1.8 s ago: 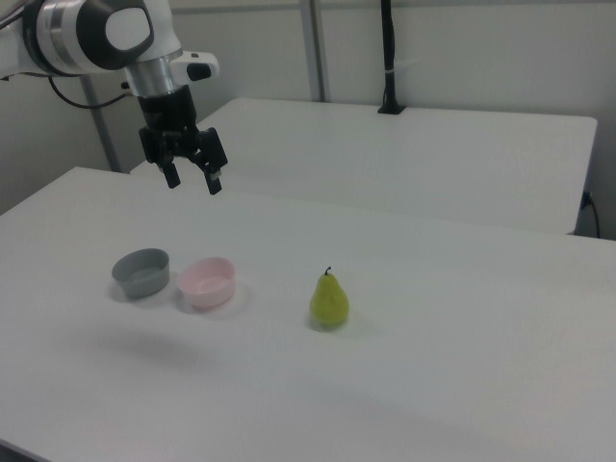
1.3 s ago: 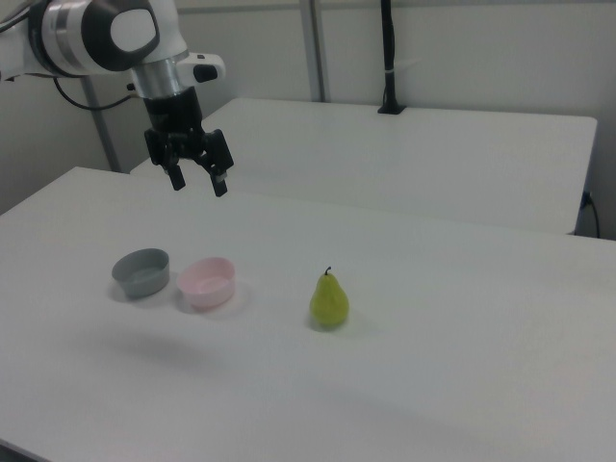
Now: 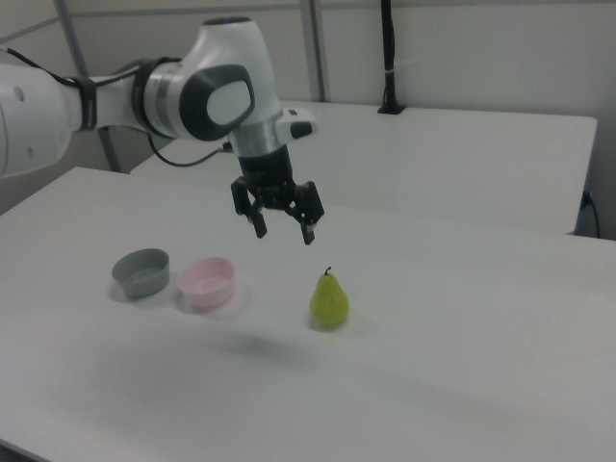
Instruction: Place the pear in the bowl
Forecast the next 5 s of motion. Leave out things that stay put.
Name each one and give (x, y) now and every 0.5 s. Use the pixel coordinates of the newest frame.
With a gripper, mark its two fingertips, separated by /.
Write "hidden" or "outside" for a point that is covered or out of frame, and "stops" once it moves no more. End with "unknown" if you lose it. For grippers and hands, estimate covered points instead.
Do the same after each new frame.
green pear: (329, 301) (329, 301) (329, 301) (329, 301) (330, 301) (330, 301) (326, 278) (321, 255) (307, 236) (275, 221) (246, 212)
gripper: (309, 241)/(265, 236) (326, 282)/(284, 276) (345, 304)/(304, 298) (349, 310)/(308, 304) (350, 310)/(310, 306) (349, 311)/(314, 307) (349, 310)/(315, 307) (346, 273)/(311, 271) (335, 236)/(299, 235) (322, 229)/(286, 229) (258, 217)/(225, 216)

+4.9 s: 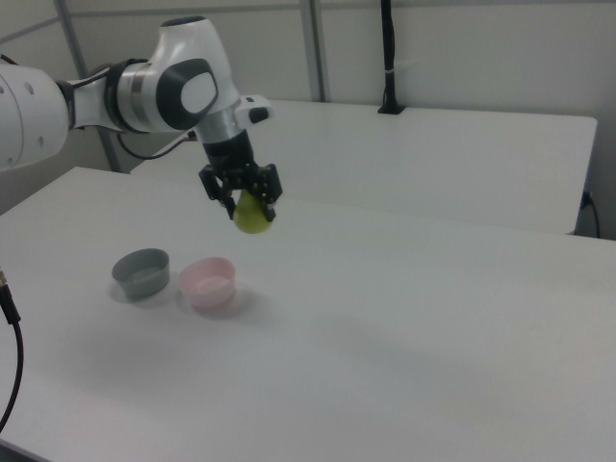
green pear: (251, 210) (230, 220) (209, 230) (193, 241) (202, 253) (204, 259) (206, 266) (208, 273) (209, 278) stops
gripper: (270, 219)/(237, 218) (219, 214)/(188, 213) (210, 225)/(178, 223) (212, 249)/(180, 248) (221, 263)/(190, 261) (225, 274)/(194, 273) (225, 275)/(194, 274) (227, 273)/(190, 272) (227, 273)/(190, 271) (223, 251)/(186, 251) (230, 204)/(192, 204)

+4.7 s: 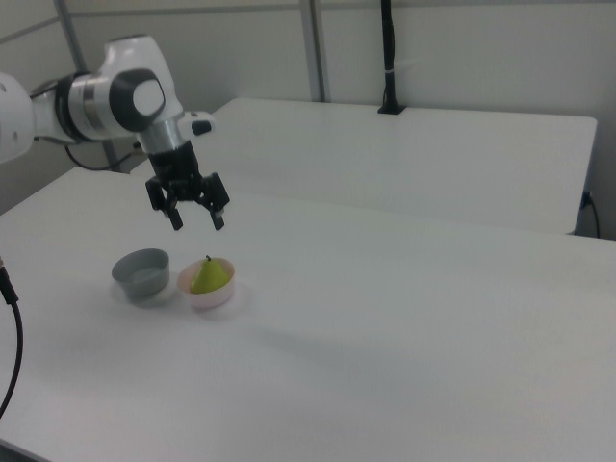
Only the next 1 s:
gripper: (220, 230)/(182, 231) (233, 196)/(193, 193) (233, 189)/(192, 182)

